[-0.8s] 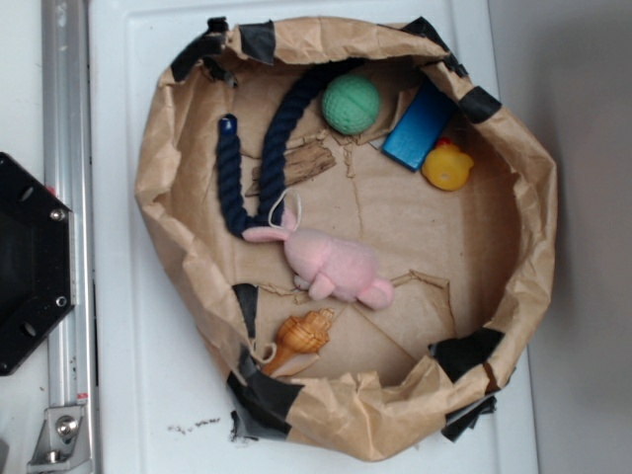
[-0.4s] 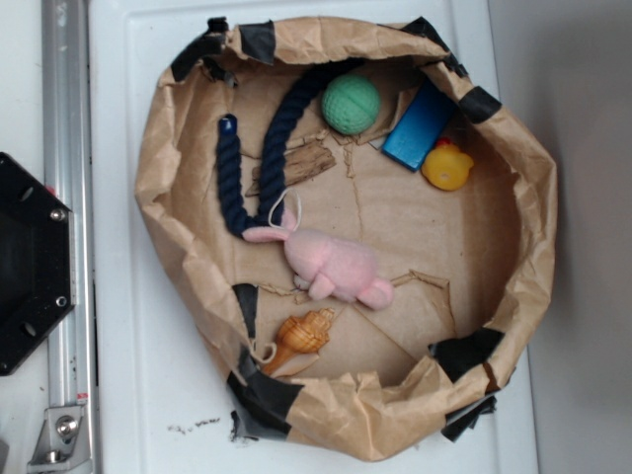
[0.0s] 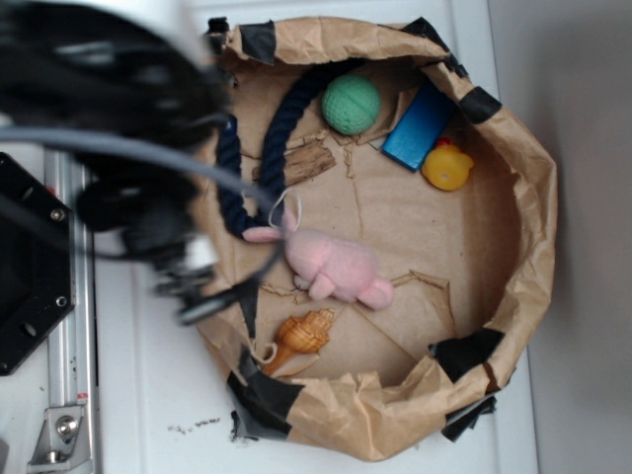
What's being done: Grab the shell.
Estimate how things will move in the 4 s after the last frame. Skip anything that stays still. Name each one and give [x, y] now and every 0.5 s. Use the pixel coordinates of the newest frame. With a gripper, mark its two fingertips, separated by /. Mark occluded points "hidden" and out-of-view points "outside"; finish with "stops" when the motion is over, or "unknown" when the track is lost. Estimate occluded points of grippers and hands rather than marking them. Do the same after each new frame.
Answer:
robot's right gripper: [131, 119]/[174, 238] [201, 142]/[279, 227] [338, 242]/[399, 310] [343, 297]/[396, 371] [306, 255]/[363, 343] [286, 276]/[342, 363] [289, 320]/[335, 401] [296, 337]/[328, 397] [320, 274]/[338, 345]

